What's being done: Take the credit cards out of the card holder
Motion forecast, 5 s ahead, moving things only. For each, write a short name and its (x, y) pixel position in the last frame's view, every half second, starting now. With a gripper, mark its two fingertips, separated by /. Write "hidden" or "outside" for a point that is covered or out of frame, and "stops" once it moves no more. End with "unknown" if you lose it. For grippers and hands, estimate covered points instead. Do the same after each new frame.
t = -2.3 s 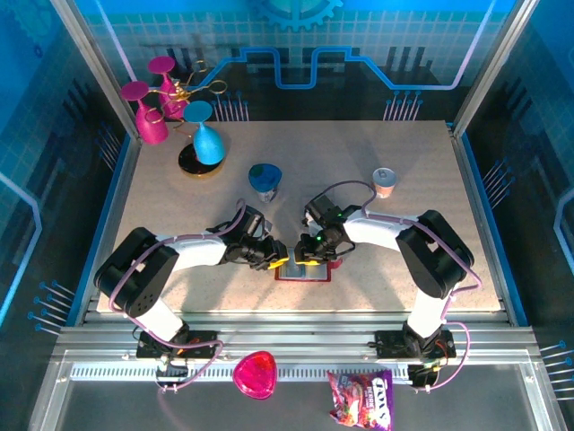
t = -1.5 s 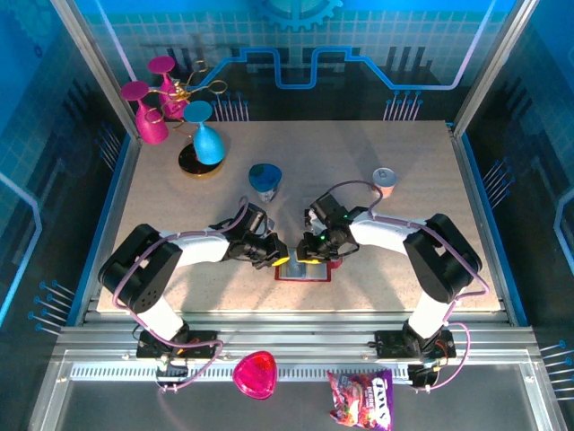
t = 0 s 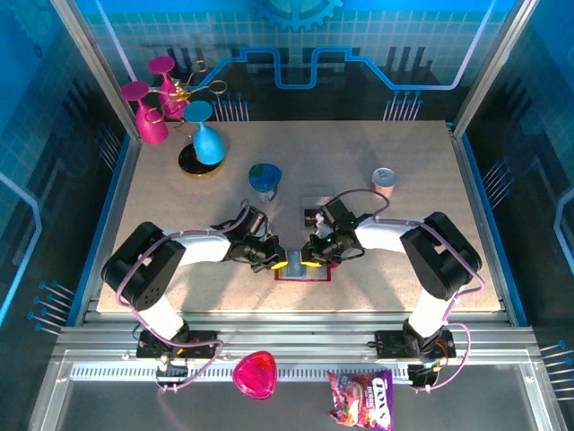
blue credit card: (298, 263) (305, 263) (310, 262) (313, 262) (313, 262) (310, 262) (309, 262) (314, 255) (322, 242) (330, 233) (329, 223)
robot's left gripper: (286, 263)/(286, 263) (286, 263)/(286, 263) (286, 263)/(286, 262) (285, 263)/(286, 262) (285, 263)/(286, 262) (284, 264)/(286, 262) (284, 264)/(286, 262) (285, 259)/(288, 257) (286, 246)/(291, 243) (279, 243)/(285, 239) (277, 245)/(283, 241)
robot's right gripper: (303, 262)/(306, 263) (307, 261)/(309, 262) (318, 259)/(319, 259) (320, 259)/(321, 259) (320, 259)/(320, 259) (316, 258)/(319, 259) (315, 259)/(317, 260) (317, 256)/(317, 256) (327, 240)/(328, 240) (335, 232)/(335, 232) (336, 217)/(336, 217)

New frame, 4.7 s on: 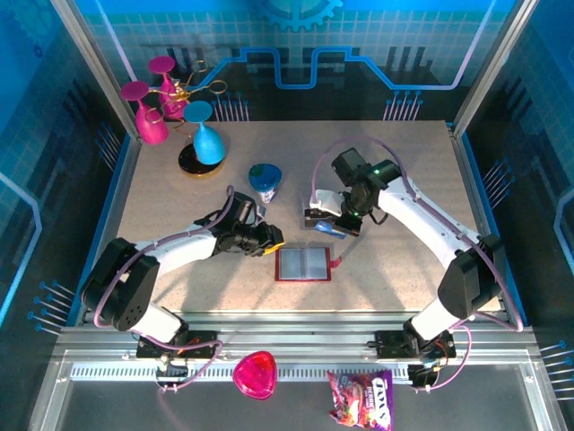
blue credit card: (331, 230) (327, 218) (325, 201) (322, 188) stops
robot's left gripper: (278, 246)/(283, 242) (277, 245)/(283, 241) (275, 245)/(281, 241) (271, 247)/(278, 243) (270, 249)/(276, 245) (269, 250)/(276, 245) (269, 249)/(276, 245) (270, 248)/(277, 243) (274, 245)/(280, 241) (277, 247)/(282, 243) (275, 257)/(278, 254)
robot's right gripper: (337, 227)/(337, 227) (333, 215)/(333, 215) (329, 198)/(329, 198) (325, 184)/(325, 184) (321, 184)/(321, 184) (321, 190)/(321, 190) (321, 194)/(321, 191) (322, 186)/(322, 180) (322, 194)/(324, 189) (312, 205)/(316, 204) (296, 238)/(299, 239)

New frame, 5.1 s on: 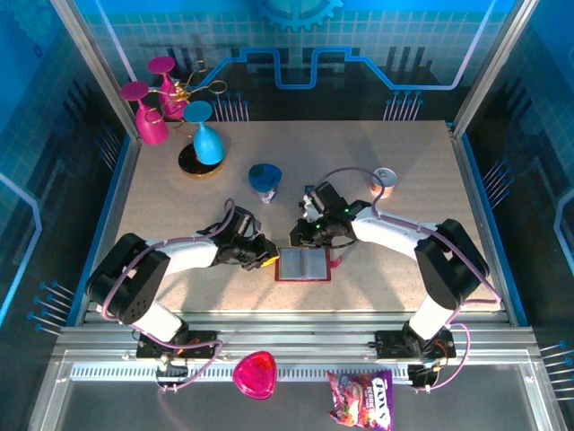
robot's left gripper: (275, 258)/(278, 256) (276, 266)/(277, 265) (278, 265)/(278, 264) (278, 269)/(279, 268) (278, 269)/(279, 269) (277, 269)/(278, 269) (278, 268)/(278, 268) (278, 268)/(279, 267) (278, 267)/(279, 267) (282, 257)/(286, 254) (283, 263)/(289, 258)
robot's right gripper: (292, 244)/(295, 244) (291, 251)/(295, 252) (291, 254)/(294, 254) (291, 254)/(294, 255) (288, 258)/(294, 260) (288, 263)/(295, 265) (290, 265)/(298, 267) (292, 265)/(300, 266) stops

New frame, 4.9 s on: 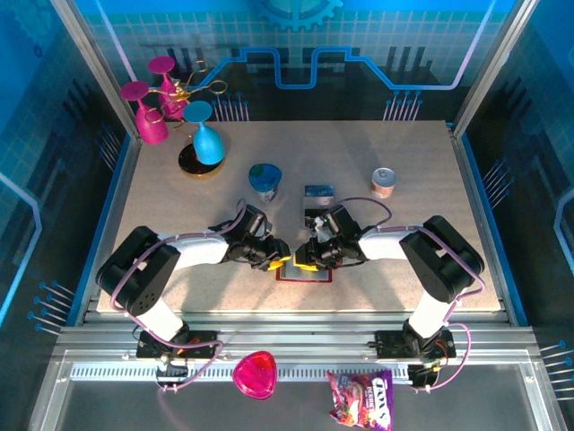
robot's left gripper: (282, 263)/(290, 258) (286, 263)/(291, 259) (286, 263)/(292, 259) (286, 263)/(293, 258) (290, 263)/(295, 259) (292, 261)/(298, 257) (303, 255)/(310, 250) (315, 260)/(322, 256) (316, 262)/(322, 259) (308, 259)/(319, 253) (293, 255)/(304, 248)
robot's right gripper: (295, 263)/(301, 266) (296, 263)/(302, 266) (296, 263)/(302, 266) (297, 263)/(302, 266) (298, 263)/(303, 266) (308, 256)/(314, 259) (339, 249)/(347, 252) (341, 260)/(350, 264) (336, 262)/(343, 265) (334, 262)/(338, 264) (330, 256)/(334, 258)

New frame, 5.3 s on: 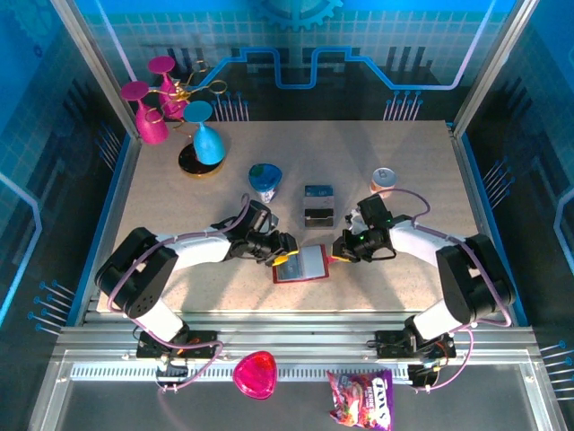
robot's left gripper: (287, 257)/(297, 251) (286, 259)/(295, 253) (284, 259)/(292, 253) (282, 263)/(287, 260) (281, 266)/(285, 263) (281, 266)/(285, 263) (281, 266)/(285, 263) (280, 267)/(284, 265) (281, 266)/(285, 263) (286, 260)/(287, 260) (285, 263)/(285, 262)
robot's right gripper: (333, 255)/(335, 256) (335, 257)/(340, 259) (327, 247)/(333, 249) (301, 254)/(307, 255) (294, 262)/(300, 263) (293, 262)/(299, 264) (294, 261)/(301, 262) (295, 262)/(303, 263) (296, 260)/(304, 261) stops

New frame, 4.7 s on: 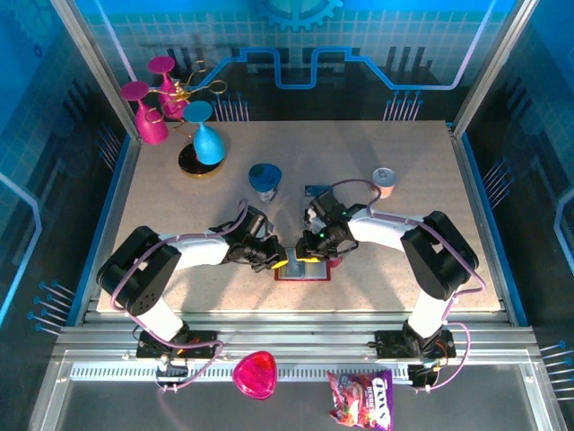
blue credit card: (292, 263) (293, 263) (294, 263) (295, 263) (298, 263) (304, 264) (310, 264) stops
robot's right gripper: (298, 258)/(305, 259) (300, 259)/(306, 260) (300, 260)/(306, 261) (300, 260)/(304, 262) (302, 261)/(304, 262) (306, 261)/(307, 262) (316, 260)/(317, 261) (320, 260)/(321, 260) (316, 259)/(318, 260) stops

